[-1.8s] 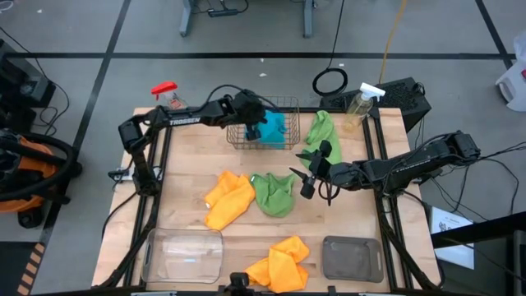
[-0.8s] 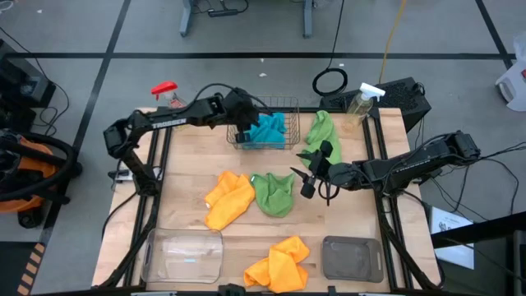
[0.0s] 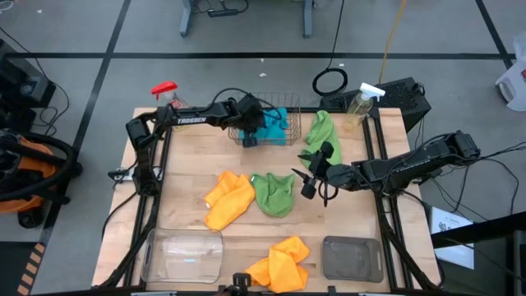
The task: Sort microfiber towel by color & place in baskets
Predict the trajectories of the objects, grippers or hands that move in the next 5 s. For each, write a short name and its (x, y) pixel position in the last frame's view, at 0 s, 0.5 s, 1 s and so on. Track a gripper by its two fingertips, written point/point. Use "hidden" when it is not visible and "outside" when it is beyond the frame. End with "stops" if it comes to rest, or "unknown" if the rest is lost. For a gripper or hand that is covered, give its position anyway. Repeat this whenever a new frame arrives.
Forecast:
green microfiber towel: (274, 193) (274, 193) (274, 193) (274, 193) (274, 193) (275, 194) (279, 195) (284, 198) (280, 200) (259, 210) (231, 225)
robot's left gripper: (257, 126)/(257, 126) (256, 119)/(256, 120) (255, 151)/(255, 151) (264, 191)/(264, 192) (272, 198)/(273, 212) (277, 206)/(278, 214) (281, 209)/(281, 210) (285, 206)/(285, 206) (279, 201)/(279, 202) (261, 205)/(261, 205) (226, 219)/(226, 220)
robot's right gripper: (292, 168)/(298, 157) (293, 168)/(298, 157) (315, 170)/(321, 159) (308, 184)/(312, 173) (305, 189)/(309, 178) (304, 188)/(308, 177) (304, 188)/(308, 177) (304, 195)/(308, 183) (307, 200)/(311, 188) (309, 206)/(312, 194) (309, 206)/(312, 194)

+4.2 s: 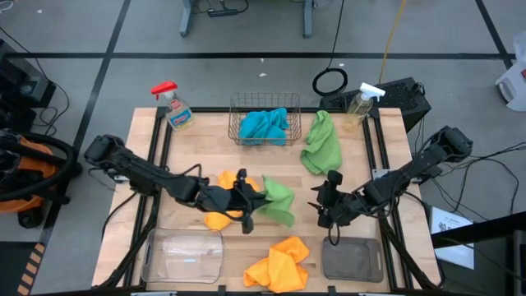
green microfiber towel: (275, 201) (248, 216) (220, 231) (202, 243) (203, 250) (203, 255) (202, 256) (199, 256) stops
robot's left gripper: (273, 199)/(273, 199) (248, 211)/(248, 212) (213, 230)/(213, 231) (197, 244)/(196, 245) (198, 254)/(198, 254) (201, 257)/(201, 257) (199, 254)/(199, 254) (203, 247)/(204, 251) (202, 250)/(206, 259) (201, 250)/(205, 262) (219, 236)/(221, 249)
robot's right gripper: (308, 202)/(311, 190) (310, 207)/(312, 194) (309, 206)/(312, 193) (308, 205)/(311, 193) (308, 204)/(311, 192) (308, 204)/(311, 192) (308, 204)/(311, 192) (308, 204)/(311, 192) (308, 202)/(311, 189) (315, 181)/(319, 170) (317, 163)/(320, 153)

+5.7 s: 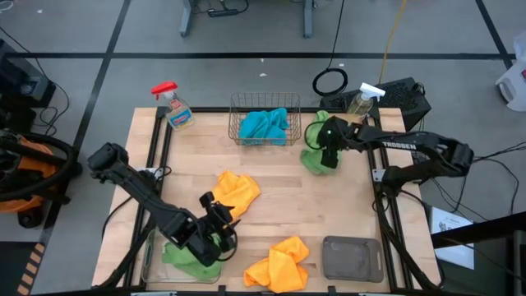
green microfiber towel: (321, 145) (321, 145) (316, 149) (312, 154) (306, 162) (294, 182) (287, 198) (287, 197) (287, 196) (282, 201) (262, 215)
robot's left gripper: (236, 207)/(241, 219) (245, 212)/(250, 225) (246, 210)/(250, 223) (248, 208)/(253, 221) (252, 196)/(258, 207) (267, 194)/(272, 206) (272, 198)/(277, 211) (283, 198)/(291, 216) (287, 192)/(293, 204) (283, 200)/(283, 201) (259, 209)/(260, 209)
robot's right gripper: (321, 149)/(324, 139) (322, 149)/(324, 137) (323, 148)/(323, 146) (318, 150)/(318, 150) (313, 158)/(313, 158) (299, 177)/(299, 177) (293, 192)/(293, 192) (290, 190)/(290, 190) (290, 187)/(290, 187) (291, 191)/(290, 190) (293, 197)/(293, 188)

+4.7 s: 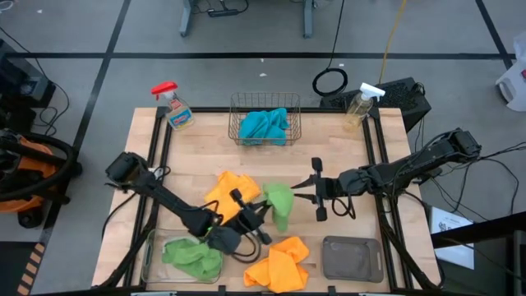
green microfiber towel: (279, 205) (251, 222) (212, 243) (214, 249) (216, 255) (212, 255) (207, 255) (202, 255) stops
robot's left gripper: (274, 200)/(274, 200) (244, 218)/(244, 218) (206, 238)/(206, 239) (193, 264)/(193, 264) (210, 251)/(210, 252) (184, 252)/(184, 252) (149, 266)/(149, 267) (178, 252)/(178, 253) (199, 256)/(199, 257) (209, 257)/(209, 258) (208, 250)/(208, 251)

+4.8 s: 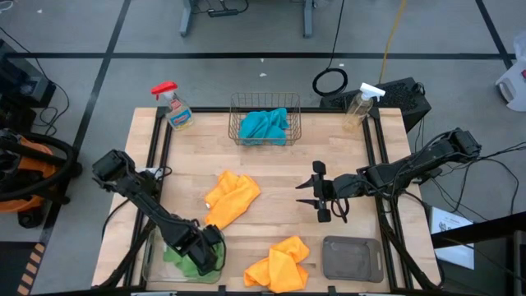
orange microfiber towel: (231, 199) (231, 199) (231, 199) (231, 199) (230, 200) (233, 201) (253, 195) (273, 189) (290, 185) (295, 190) (299, 195)
robot's left gripper: (207, 251)/(207, 251) (204, 245)/(207, 250) (209, 237)/(213, 248) (236, 193)/(241, 204) (238, 186)/(244, 197) (240, 190)/(245, 200) (251, 196)/(251, 197) (278, 186)/(279, 187) (293, 182)/(293, 183) (302, 186)/(302, 187) (303, 193)/(304, 194)
robot's right gripper: (296, 200)/(296, 189) (297, 200)/(296, 189) (299, 204)/(298, 193) (304, 216)/(302, 205) (308, 217)/(306, 206) (312, 215)/(311, 205) (314, 219)/(313, 208) (307, 212)/(307, 202) (300, 203)/(304, 190) (296, 204)/(300, 186) (298, 196)/(298, 195)

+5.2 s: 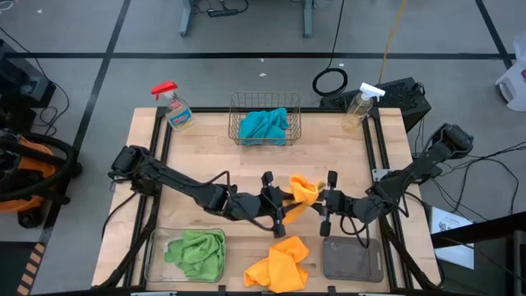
orange microfiber towel: (301, 197) (319, 215) (337, 233) (361, 254) (366, 264) (358, 263) (351, 261) (350, 259) (348, 257) stops
robot's left gripper: (300, 197)/(302, 203) (286, 212)/(289, 225) (280, 209)/(283, 221) stops
robot's right gripper: (300, 199)/(300, 198) (315, 213)/(315, 213) (340, 235)/(340, 235) (366, 257)/(366, 257) (369, 270)/(369, 270) (367, 273)/(367, 272) (361, 270)/(361, 270) (358, 263)/(358, 263) (355, 260)/(355, 260) (352, 258)/(352, 258) (351, 257)/(351, 255)

